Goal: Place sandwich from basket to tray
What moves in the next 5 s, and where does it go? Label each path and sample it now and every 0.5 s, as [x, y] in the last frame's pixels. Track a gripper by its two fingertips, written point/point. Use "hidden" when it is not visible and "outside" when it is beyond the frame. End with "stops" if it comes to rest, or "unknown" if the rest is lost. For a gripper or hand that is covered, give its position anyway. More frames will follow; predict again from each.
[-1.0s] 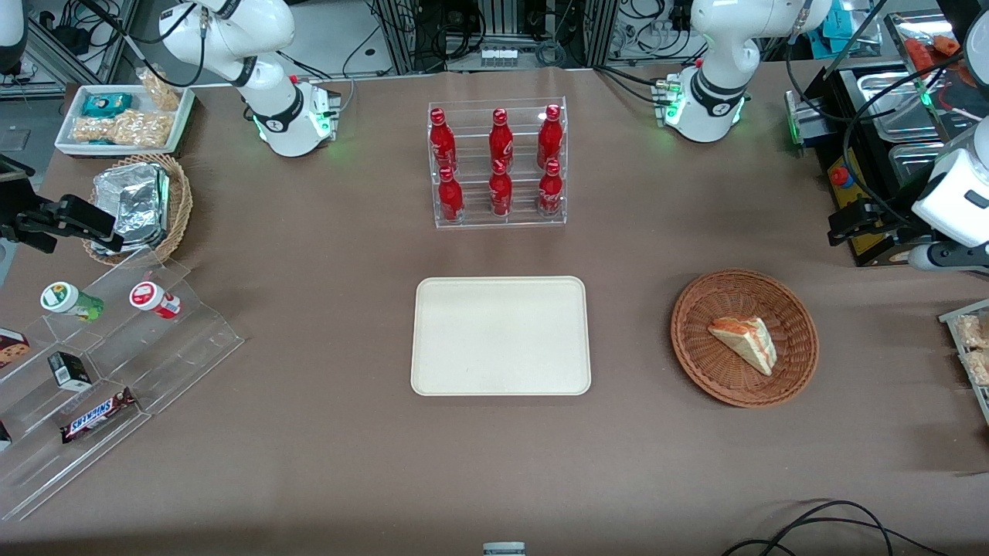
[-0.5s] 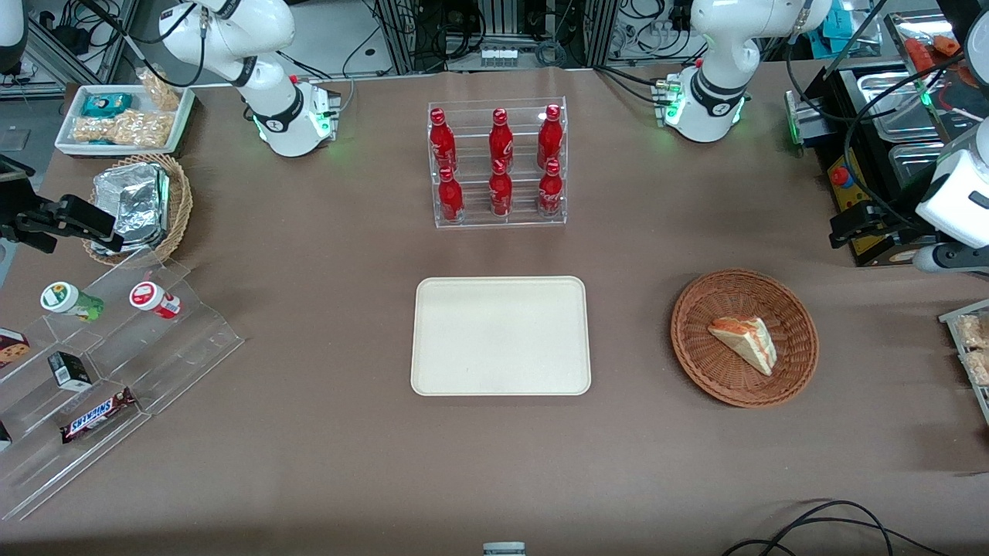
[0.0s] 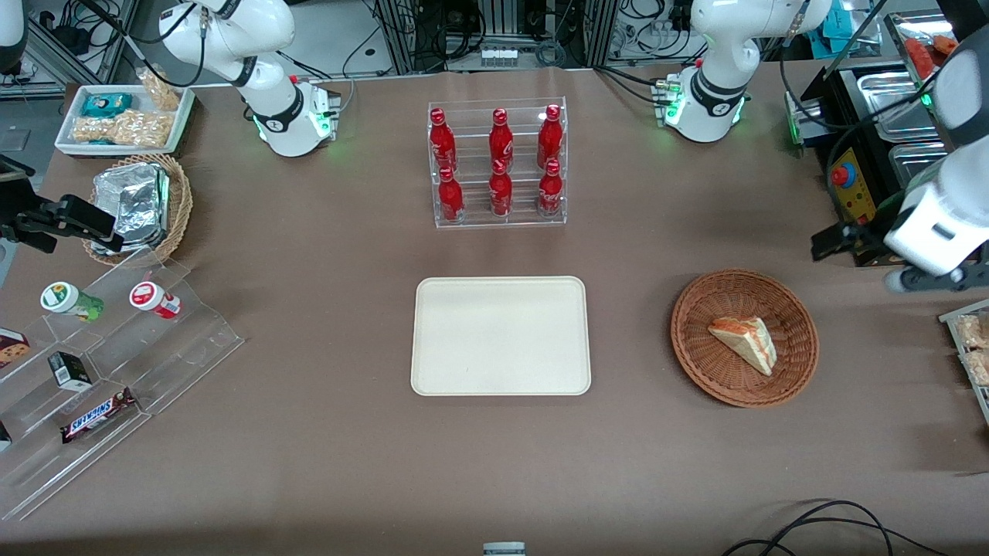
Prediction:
triangular sandwich: [745, 341] [745, 341] [745, 341] [741, 339] [730, 331] [621, 339] [548, 338] [517, 337] [506, 337] stops
gripper: [817, 255]/[876, 250] [767, 311]/[810, 296] [746, 346]/[766, 311] [741, 344]/[750, 325] [740, 323]/[744, 317] [621, 323]/[626, 320] [536, 313]/[543, 311] [513, 316]/[519, 315] [494, 322]/[515, 319] [517, 291]/[567, 282] [631, 302]/[679, 279]

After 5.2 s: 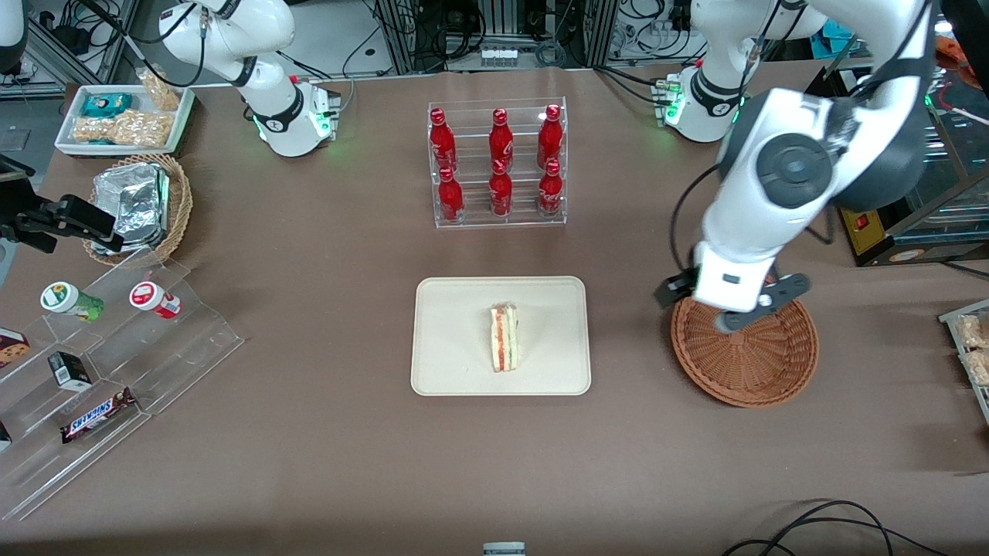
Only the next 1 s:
gripper: [673, 301]/[719, 275] [756, 251]/[810, 233] [826, 227]/[888, 224]

